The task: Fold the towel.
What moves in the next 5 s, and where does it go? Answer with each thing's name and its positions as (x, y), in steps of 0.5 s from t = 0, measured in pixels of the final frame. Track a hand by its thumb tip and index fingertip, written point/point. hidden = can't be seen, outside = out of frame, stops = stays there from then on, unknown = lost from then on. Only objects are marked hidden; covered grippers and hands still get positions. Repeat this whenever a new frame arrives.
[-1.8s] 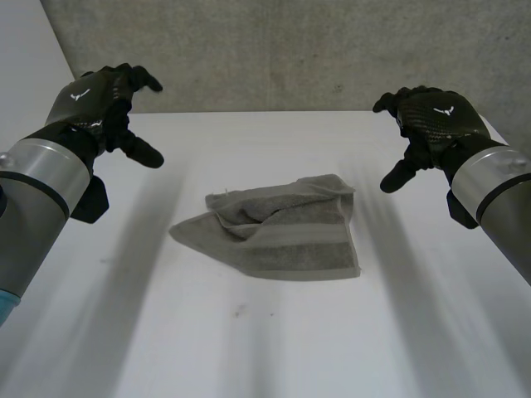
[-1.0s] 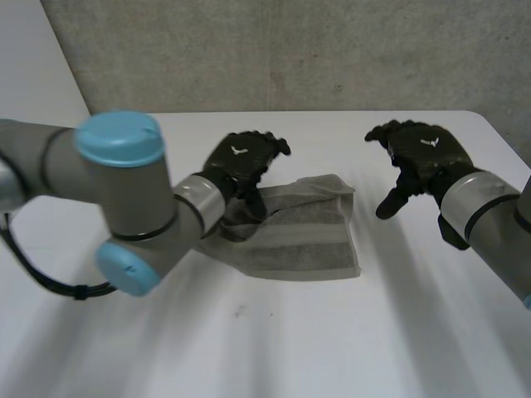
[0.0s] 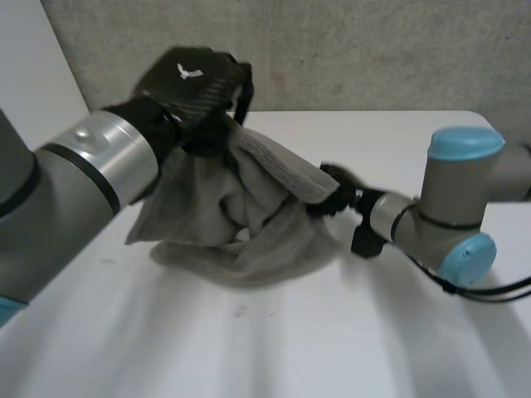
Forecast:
gray towel: (241, 207) (259, 108) (287, 229) (275, 169) (263, 109) (249, 120) (259, 232) (256, 232) (260, 197) (262, 180) (251, 224)
left hand: (222, 141)/(238, 123) (123, 101)/(133, 83) (172, 231)/(192, 187) (174, 164)/(190, 129) (177, 97)/(188, 72) (192, 153)/(203, 137) (188, 243)/(213, 205) (180, 229)/(205, 202) (165, 212)/(182, 191) (149, 211)/(162, 188) (135, 262)/(161, 216)
right hand: (311, 210)/(317, 192) (369, 129)/(357, 101) (348, 265)/(327, 237) (357, 194)/(339, 163) (366, 122)/(350, 88) (324, 166)/(304, 139) (353, 265)/(334, 242) (360, 269)/(341, 246) (355, 239)/(338, 216) (356, 223)/(339, 202) (376, 261)/(357, 239)

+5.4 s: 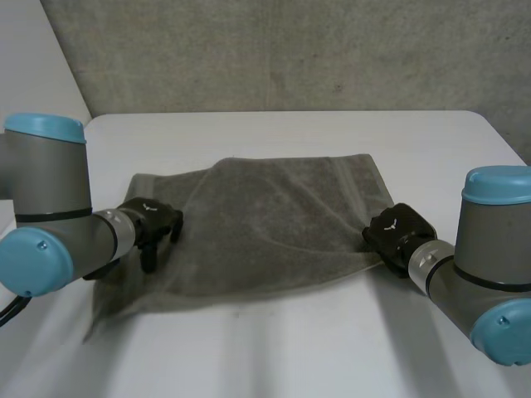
gray towel: (245, 232) (243, 239) (243, 239) (244, 238) (249, 228) (263, 223) (271, 163) (270, 92) (272, 189) (272, 209) (272, 210)
left hand: (149, 269)/(173, 240) (138, 319)/(171, 276) (142, 341)/(171, 297) (146, 325)/(166, 297) (138, 303)/(155, 285) (127, 265)/(145, 249) (124, 265)/(144, 249) outside (137, 253)/(157, 228) (136, 253)/(155, 228) (135, 253)/(152, 228)
right hand: (385, 260)/(367, 239) (389, 260)/(369, 236) (388, 257)/(368, 226) (387, 257)/(368, 227) (390, 251)/(371, 221) (405, 243)/(382, 218) (414, 261)/(387, 240) outside (398, 256)/(377, 232) (399, 258)/(378, 234) (399, 261)/(379, 237)

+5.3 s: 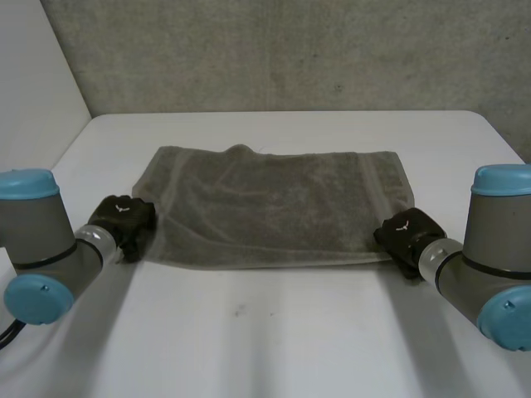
gray towel: (272, 211) (277, 210) (280, 212) (278, 221) (285, 219) (292, 221) (295, 221) (308, 223) (304, 225) (304, 232) (299, 234)
left hand: (134, 253)/(151, 228) (120, 241)/(136, 222) (121, 223)/(135, 207) (145, 195)/(154, 180) (153, 179)/(163, 156) (149, 176)/(164, 125) (169, 200)/(187, 119) (169, 203)/(184, 119) (165, 203)/(180, 118) (191, 215)/(211, 136) (238, 249)/(260, 182)
right hand: (399, 262)/(379, 239) (417, 252)/(395, 227) (420, 233)/(399, 209) (400, 202)/(387, 183) (399, 191)/(383, 159) (440, 198)/(423, 140) (456, 260)/(435, 222) (448, 238)/(432, 216) (296, 252)/(279, 234) (278, 265)/(263, 229) (373, 268)/(350, 228)

